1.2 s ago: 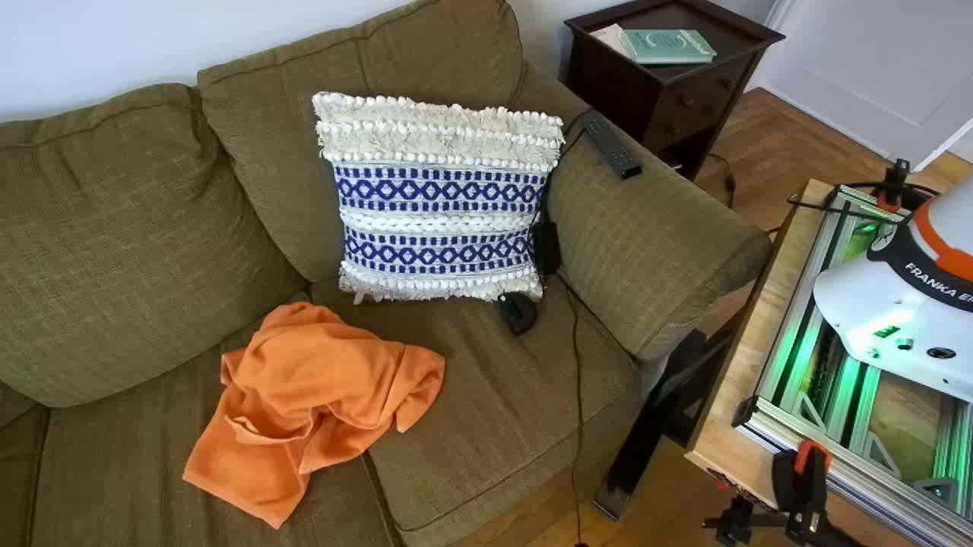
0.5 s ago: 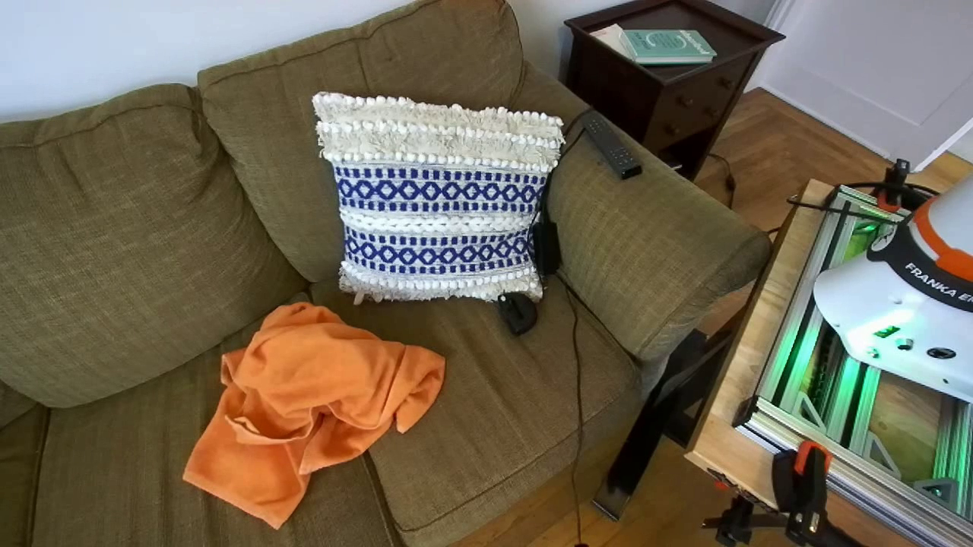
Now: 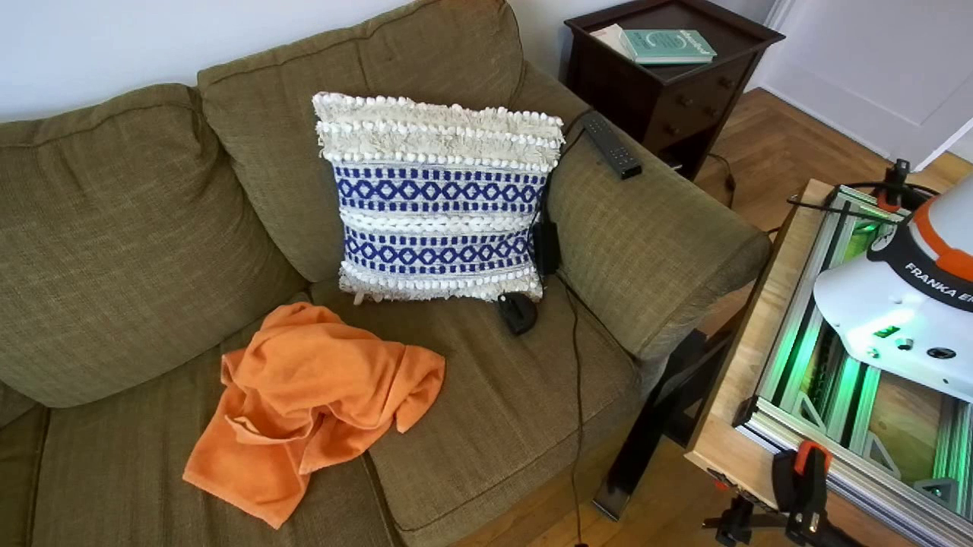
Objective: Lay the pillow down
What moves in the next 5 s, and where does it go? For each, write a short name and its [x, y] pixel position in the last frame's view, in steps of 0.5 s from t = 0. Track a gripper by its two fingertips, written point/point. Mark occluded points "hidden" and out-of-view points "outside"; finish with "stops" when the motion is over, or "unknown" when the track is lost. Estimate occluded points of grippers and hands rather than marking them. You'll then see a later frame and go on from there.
gripper: outside outside [567, 18]/[546, 39] [524, 47]/[507, 69] [495, 77]/[481, 100] [491, 83]/[479, 107] [490, 84]/[479, 108] [481, 101]/[473, 125] [475, 118]/[469, 139] [470, 134]/[467, 147] [455, 141]/[455, 145]

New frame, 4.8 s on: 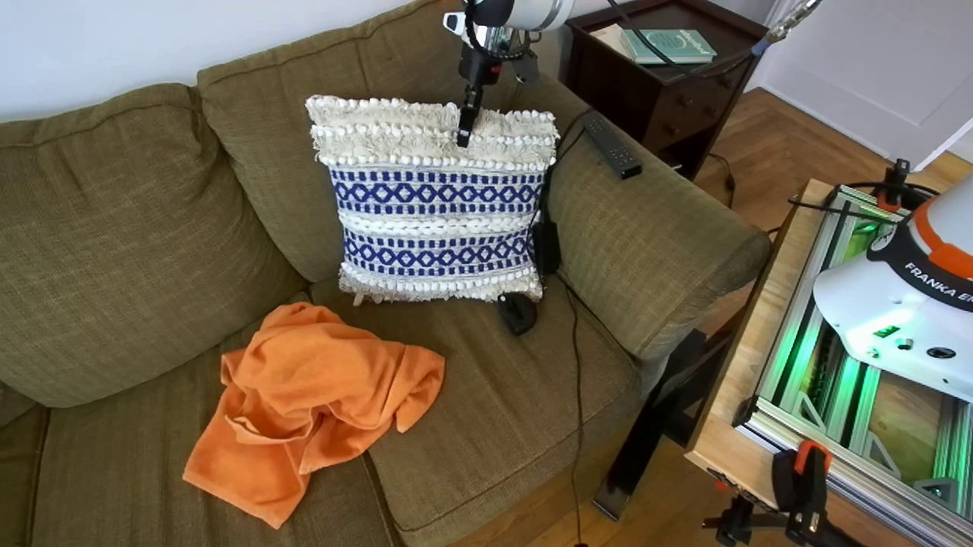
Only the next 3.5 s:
white and blue patterned pillow: [436, 201] [419, 202] [383, 201] [444, 299] [457, 348] [461, 366] stops
gripper: [464, 140]/[463, 146] [435, 139]/[435, 142] [375, 125]/[375, 128] [339, 108]/[339, 110] [398, 134]/[397, 139] [457, 159]/[452, 170] [471, 142]/[456, 152] [498, 65]/[476, 80]

